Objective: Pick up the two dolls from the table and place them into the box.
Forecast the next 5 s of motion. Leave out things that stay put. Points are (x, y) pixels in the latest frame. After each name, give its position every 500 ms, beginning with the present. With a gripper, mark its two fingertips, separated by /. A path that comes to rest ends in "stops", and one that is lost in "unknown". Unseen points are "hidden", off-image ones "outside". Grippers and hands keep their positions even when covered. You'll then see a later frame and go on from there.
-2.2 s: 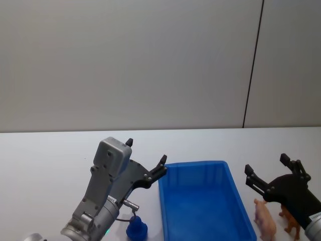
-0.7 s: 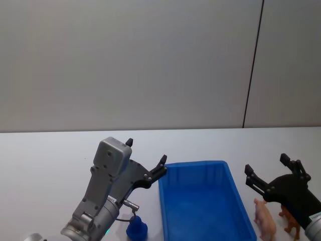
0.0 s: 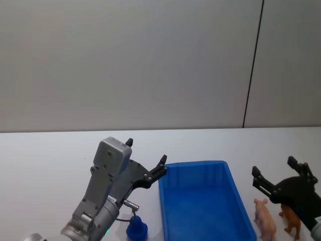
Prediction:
brown toy lion: (290, 212) (290, 212) (290, 212) (290, 212) (290, 212) (288, 196) (285, 179) (249, 167) (213, 179) (179, 196) (179, 196)
robot's right gripper: (254, 170)/(288, 160) (269, 183)/(303, 174) (277, 200)/(311, 193) (280, 213)/(314, 207) (282, 220)/(305, 215) (288, 215)/(298, 213) (283, 191)/(293, 189) (248, 175)/(258, 172) (210, 177)/(225, 171) (210, 177)/(239, 166) (238, 180)/(270, 171)

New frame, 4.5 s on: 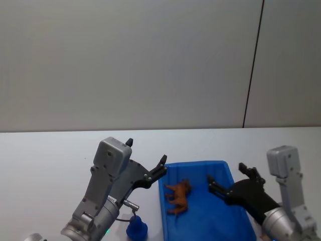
pink toy pig: (265, 220) (265, 220) (265, 220) (265, 220) (263, 218) (256, 205) (248, 192) (234, 187) (200, 213) (191, 230) (191, 230)
robot's right gripper: (210, 177)/(239, 166) (238, 180)/(270, 171) (257, 199)/(290, 190) (256, 218)/(288, 210) (250, 225)/(277, 217) (256, 223)/(269, 219) (255, 205)/(267, 202) (227, 185)/(239, 181) (201, 182)/(221, 173) (209, 180)/(239, 168) (240, 182)/(272, 173)

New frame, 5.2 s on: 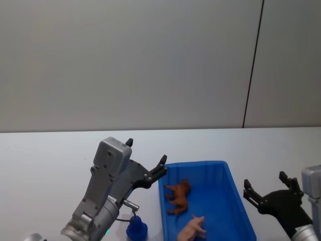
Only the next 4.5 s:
blue pawn-shaped toy: (136, 229) (136, 229) (136, 229) (136, 229) (136, 229) (134, 229) (139, 211) (146, 190) (176, 202) (205, 214)
robot's left gripper: (130, 141)/(162, 157) (125, 152)/(157, 166) (118, 176)/(149, 188) (118, 195)/(148, 207) (121, 205)/(149, 217) (126, 215)/(142, 222) (128, 209)/(136, 213) (137, 182)/(143, 185) (162, 158)/(172, 164) (188, 144)/(211, 161)
robot's right gripper: (246, 182)/(279, 174) (253, 184)/(286, 176) (255, 184)/(289, 177) stops

